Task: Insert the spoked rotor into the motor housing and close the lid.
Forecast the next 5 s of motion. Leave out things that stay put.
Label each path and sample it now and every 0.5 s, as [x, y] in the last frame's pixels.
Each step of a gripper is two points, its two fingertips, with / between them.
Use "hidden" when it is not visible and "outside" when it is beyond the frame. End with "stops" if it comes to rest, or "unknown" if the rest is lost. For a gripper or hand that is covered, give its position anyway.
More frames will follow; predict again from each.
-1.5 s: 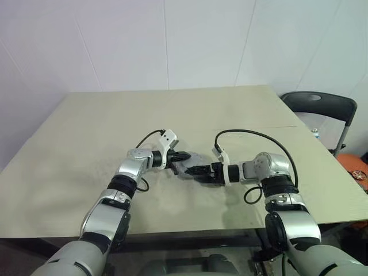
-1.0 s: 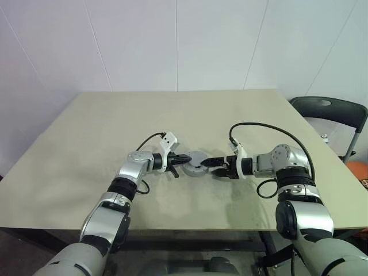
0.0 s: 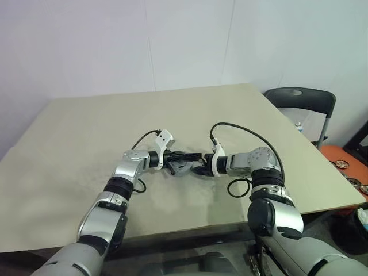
round gray motor housing: [179, 164] [177, 164] [175, 164] [173, 164] [173, 164] [168, 164] [167, 162] [166, 161] [165, 160] [164, 158] [159, 149]
left gripper: [186, 155]/[184, 154] [177, 159]/[175, 157] [168, 162]/[165, 161] [159, 167]/[156, 166] [162, 170]/[159, 169] [156, 171]/[154, 170] [157, 170]/[155, 170] [157, 169]/[154, 169] [156, 168]/[154, 168] [152, 166]/[150, 166] [144, 161]/[141, 162]
right gripper: [179, 157]/[190, 170] [177, 157]/[189, 170] [176, 157]/[187, 170] [175, 156]/[185, 169] [175, 156]/[185, 169] [170, 155]/[179, 168] [166, 154]/[175, 167] [167, 154]/[174, 166] [167, 154]/[173, 164] [166, 152]/[171, 162] [163, 143]/[167, 154]

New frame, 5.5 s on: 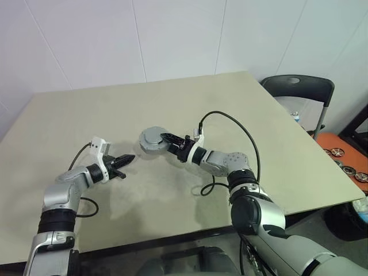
left gripper: [136, 155]/[132, 158] [131, 141]/[125, 150] [135, 141]/[129, 150] [144, 149]/[137, 159] [156, 133]/[149, 147] [150, 121]/[144, 137] [160, 130]/[153, 145] [157, 134]/[151, 147] [156, 135]/[151, 147] [156, 133]/[151, 145] [155, 131]/[150, 144]

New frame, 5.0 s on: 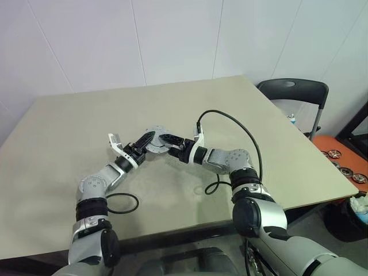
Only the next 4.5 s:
round gray motor housing: [156, 140] [129, 136] [96, 143] [74, 163] [65, 173] [67, 171] [68, 171] [70, 170] stops
left gripper: [155, 131]/[150, 144] [126, 126]/[123, 139] [92, 132]/[91, 145] [71, 151]/[70, 164] [66, 164]/[64, 177] [18, 176]/[15, 184] [90, 157]/[81, 151] [136, 160]/[129, 145] [136, 158]/[129, 143] [134, 156]/[126, 143]
right gripper: [159, 136]/[167, 151] [159, 140]/[165, 151] [157, 142]/[163, 153] [158, 143]/[164, 154] [160, 142]/[166, 153] [155, 145]/[161, 156] [156, 152]/[161, 146] [165, 170]/[164, 151] [167, 169]/[165, 150] [166, 166]/[164, 147]

